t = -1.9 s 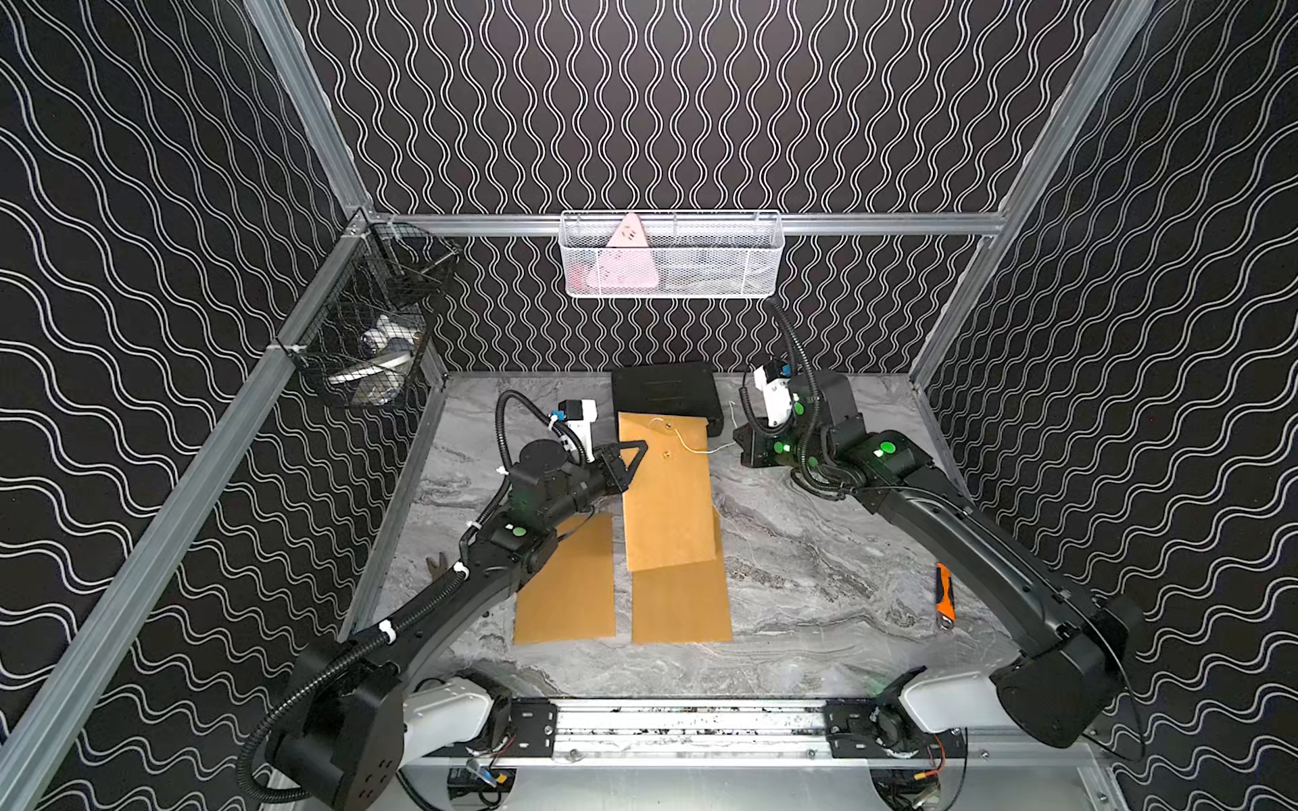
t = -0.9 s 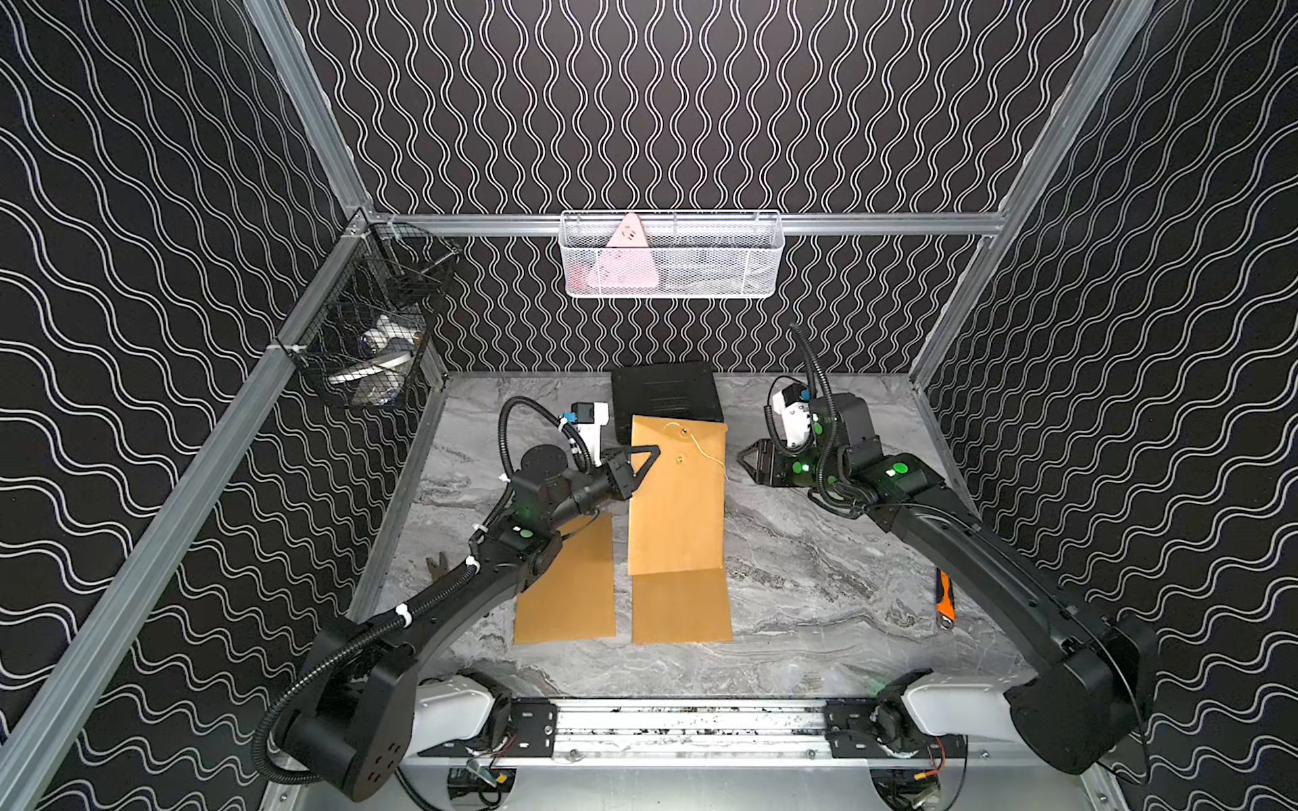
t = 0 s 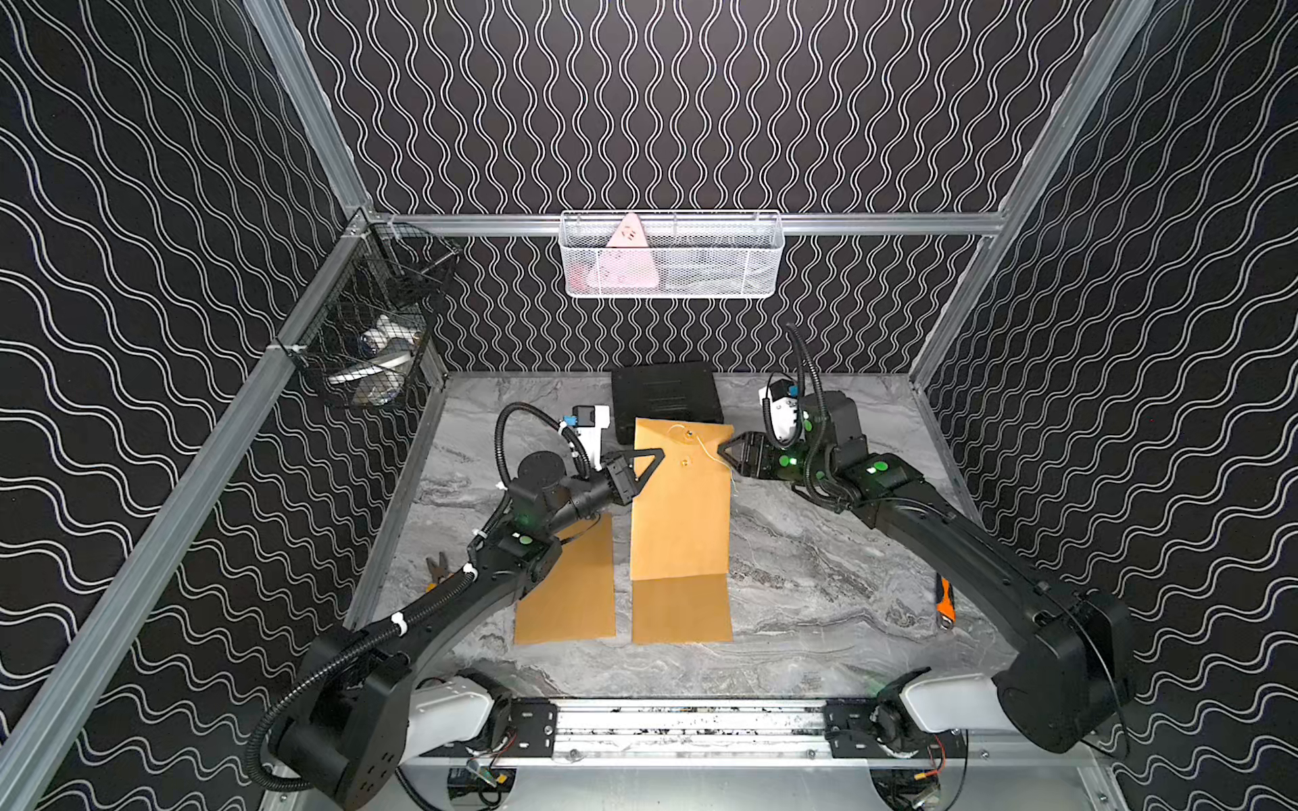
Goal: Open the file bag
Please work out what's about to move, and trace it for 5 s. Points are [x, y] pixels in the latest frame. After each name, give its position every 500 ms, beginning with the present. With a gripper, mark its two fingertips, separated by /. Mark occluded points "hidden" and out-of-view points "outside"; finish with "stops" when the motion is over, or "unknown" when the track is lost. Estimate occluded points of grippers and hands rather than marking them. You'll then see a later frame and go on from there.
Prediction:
brown string-tie file bag: [681, 499] [685, 502] [689, 505] [691, 507] [697, 507] [703, 504] [704, 501] [705, 500] [711, 499] [739, 500] [769, 514]
robot's right gripper: [720, 449]/[742, 451] [721, 433]/[741, 436] [725, 428]/[739, 431] [722, 434]/[737, 437] [725, 440]/[740, 443] [726, 437]/[729, 438] [727, 435]/[727, 435] [730, 446]/[733, 446] [736, 469]/[737, 469] [752, 466]/[753, 466] [794, 475]/[795, 475]

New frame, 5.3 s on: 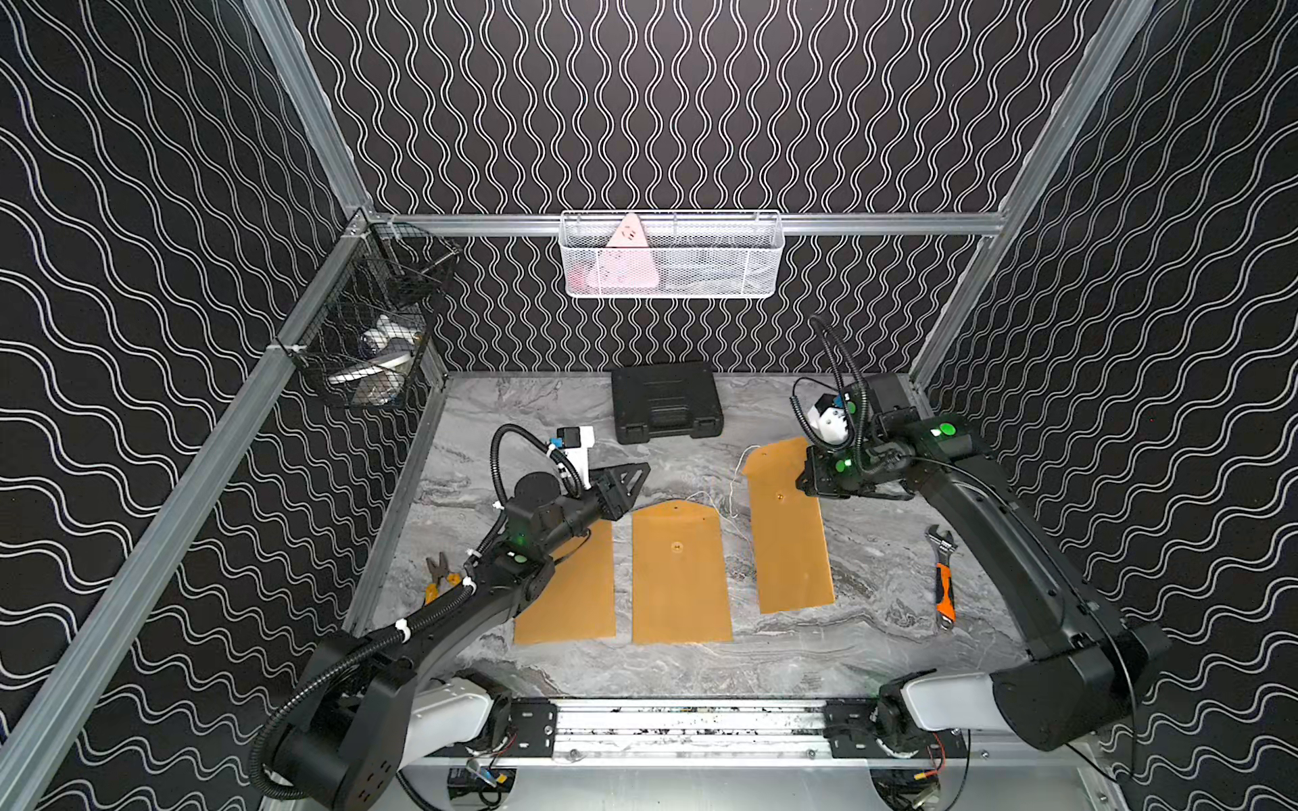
brown string-tie file bag: [787, 525] [793, 545] [786, 546] [780, 548] [775, 550] [772, 552] [771, 554] [771, 560] stops
robot's left gripper: [635, 467]/[648, 467] [631, 470]/[644, 470] [631, 471]/[643, 471] [632, 472]/[644, 472] [632, 472]/[644, 472] [631, 474]/[643, 474] [631, 474]/[643, 474] [631, 474]/[643, 474] [631, 474]/[643, 474] [622, 475]/[638, 475] [592, 494]/[616, 490]
robot's right gripper: [799, 485]/[799, 485] [801, 508]/[802, 508] [793, 507]/[793, 507] [790, 510]/[791, 510] [787, 511]/[792, 512] [785, 513]/[795, 516] [785, 512]/[799, 516] [789, 515]/[805, 519] [797, 515]/[818, 519] [798, 506]/[822, 512] [786, 499]/[812, 507]

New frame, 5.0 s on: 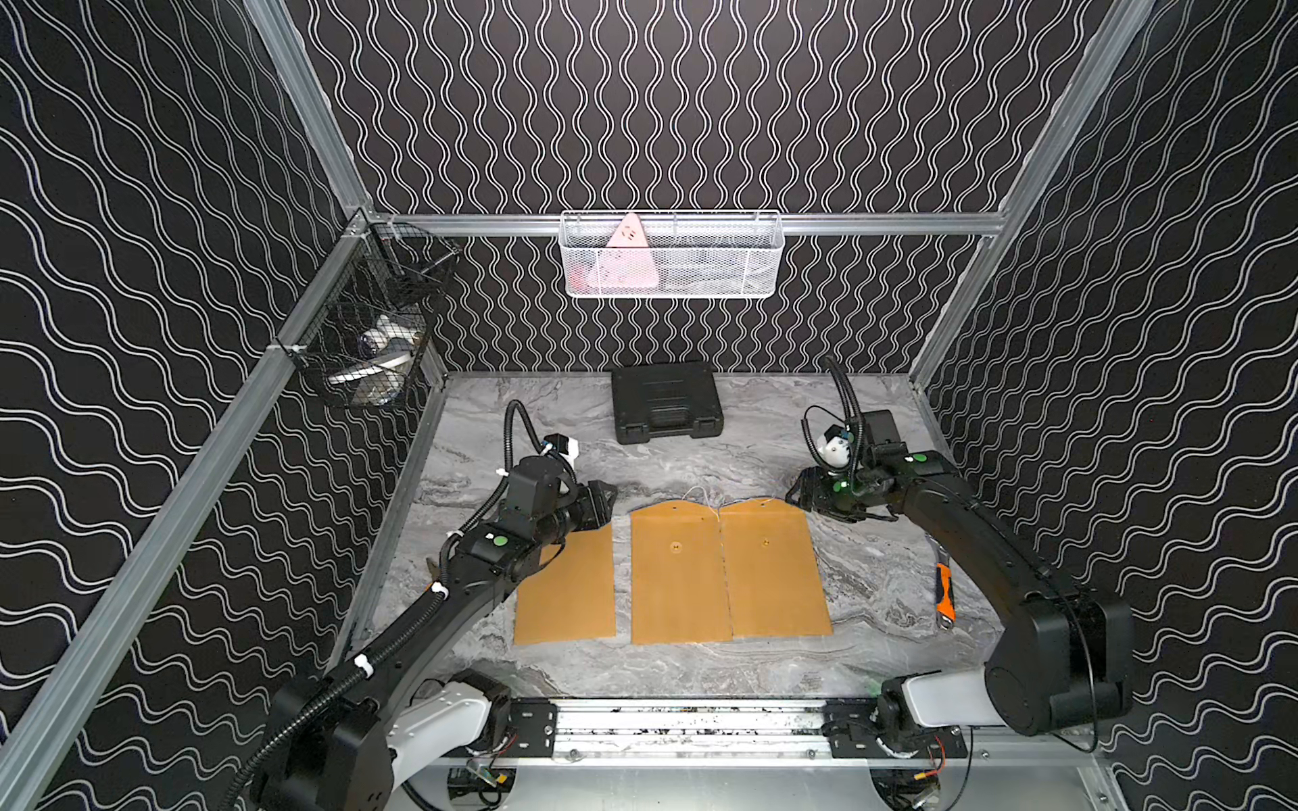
brown string-tie file bag: [566, 578] [566, 578] [566, 578] [566, 578] [566, 578] [566, 578] [563, 579] [560, 577] [560, 569] [584, 537] [616, 498]
robot's left gripper: [592, 494]/[616, 490] [540, 517]/[568, 507] [501, 530]/[535, 517] [508, 545]/[539, 532] [509, 555]/[540, 540] [512, 565]/[542, 549] [514, 568]/[544, 552] [515, 569]/[544, 552] [516, 553]/[547, 535] [511, 496]/[546, 478] [542, 480]/[568, 465]
robot's right gripper: [786, 499]/[812, 507] [737, 508]/[763, 513] [665, 521]/[692, 525] [616, 539]/[644, 543] [597, 550]/[625, 555] [593, 554]/[619, 559] [582, 552]/[607, 559] [572, 548]/[593, 555] [580, 549]/[581, 549] [596, 517]/[596, 517] [643, 470]/[643, 470]

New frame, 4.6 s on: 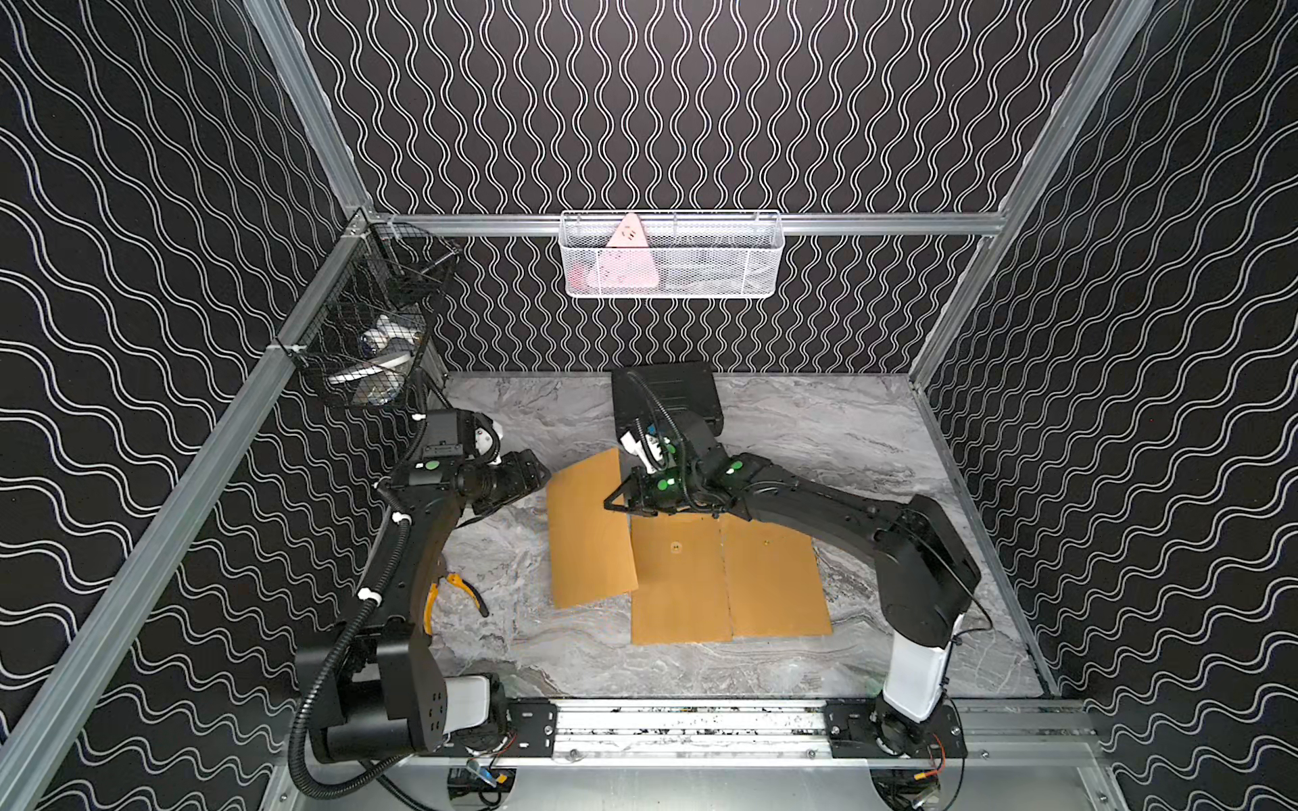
brown string-tie file bag: [590, 529] [623, 491] [620, 485] [620, 483] [619, 476] [617, 469] [618, 463] [627, 466] [623, 480] [619, 494] [623, 495]
robot's left gripper: [517, 491]/[550, 474] [548, 475]/[572, 460] [579, 455]/[595, 445] [583, 436]/[583, 436] [582, 429]/[582, 428] [579, 423]/[579, 423] [576, 421]/[576, 421] [541, 427]/[567, 414] [581, 429]/[620, 419] [606, 431]/[640, 425] [616, 429]/[627, 427]
robot's right gripper: [606, 504]/[607, 504] [643, 468]/[644, 468] [642, 464]/[642, 464] [643, 460]/[644, 460] [643, 468]/[650, 472] [644, 489]/[651, 494] [643, 505]/[644, 505] [646, 509]/[646, 509] [632, 533]/[633, 533] stops

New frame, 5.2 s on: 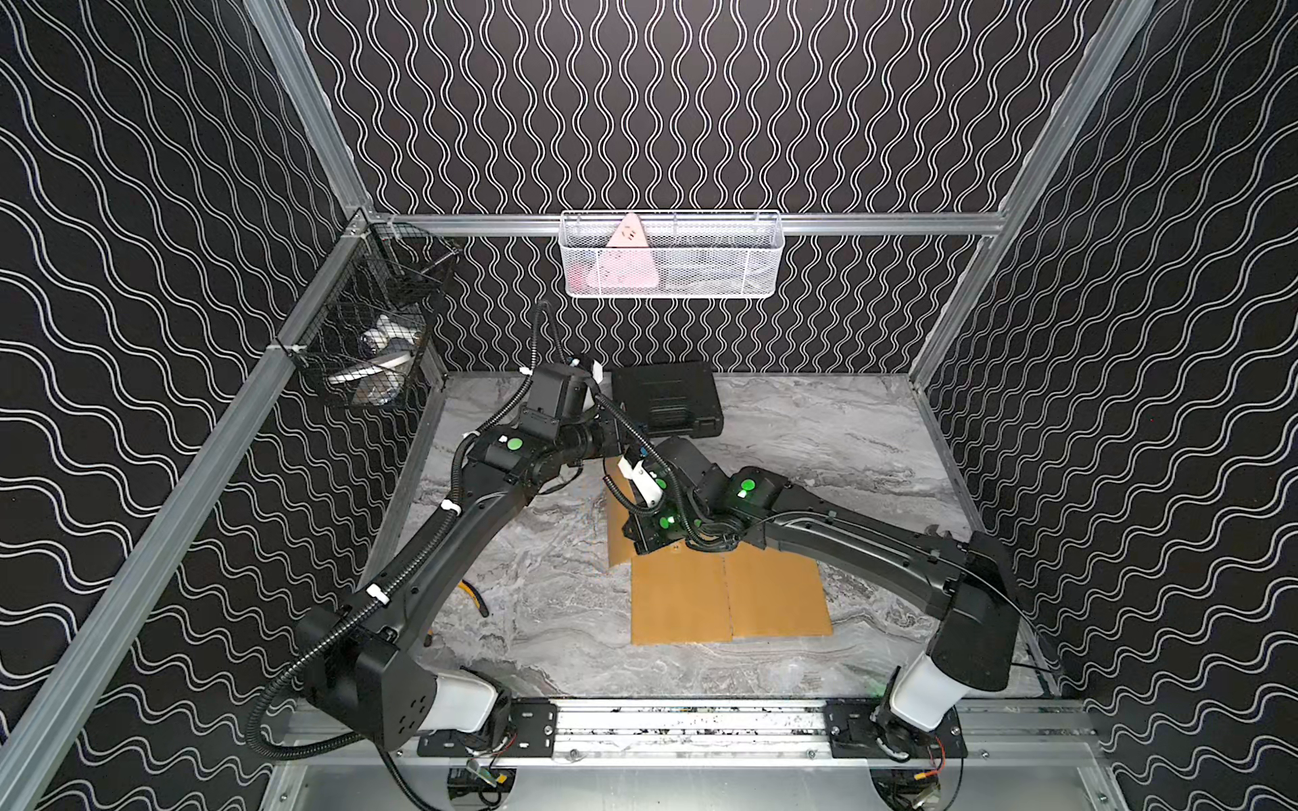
brown string-tie file bag: [625, 495] [626, 493] [629, 486] [622, 471] [616, 460] [641, 475] [664, 482] [678, 484] stops
robot's left gripper: [619, 428]/[623, 427] [617, 427]/[618, 427] [614, 416]/[615, 416] [598, 408]/[598, 408] [589, 408]/[589, 408] [606, 418]/[606, 418] [622, 427]/[622, 427] [638, 429]/[638, 429] [640, 431]/[640, 431] [654, 436]/[657, 434] [669, 445]/[674, 443]
robot's right gripper: [625, 532]/[625, 531] [615, 533]/[626, 528] [609, 545]/[635, 534] [619, 551]/[646, 540] [634, 532]/[660, 526] [695, 470]/[713, 478] [697, 442]/[707, 455] [696, 439]/[701, 448] stops

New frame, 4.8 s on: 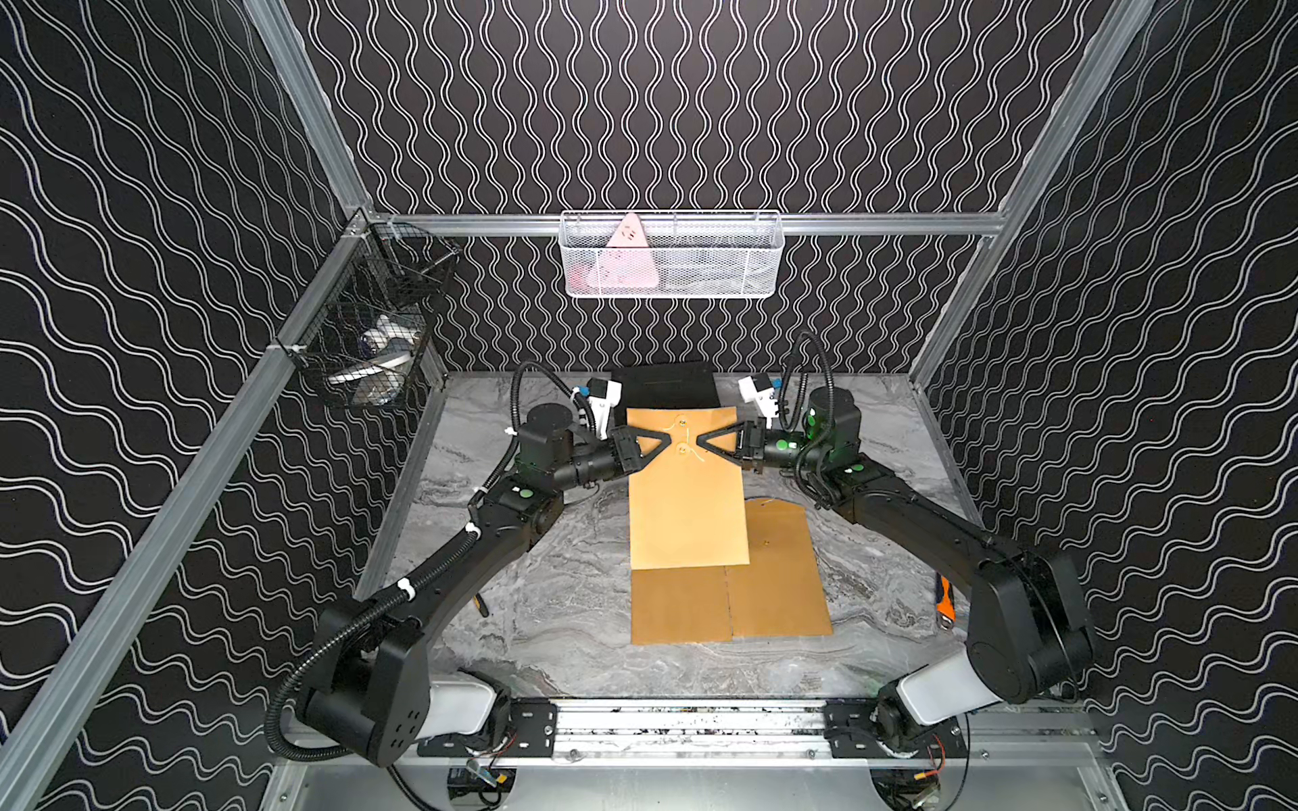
brown string-tie file bag: [685, 487] [688, 489] [688, 491] [685, 487] [670, 487] stops
robot's right gripper: [697, 441]/[697, 441] [695, 439]/[695, 440] [698, 440]/[698, 440] [708, 435]/[716, 440] [701, 458]/[713, 457] [696, 465]/[712, 461] [669, 468]/[679, 465] [670, 466]/[679, 463] [674, 462]/[679, 460] stops

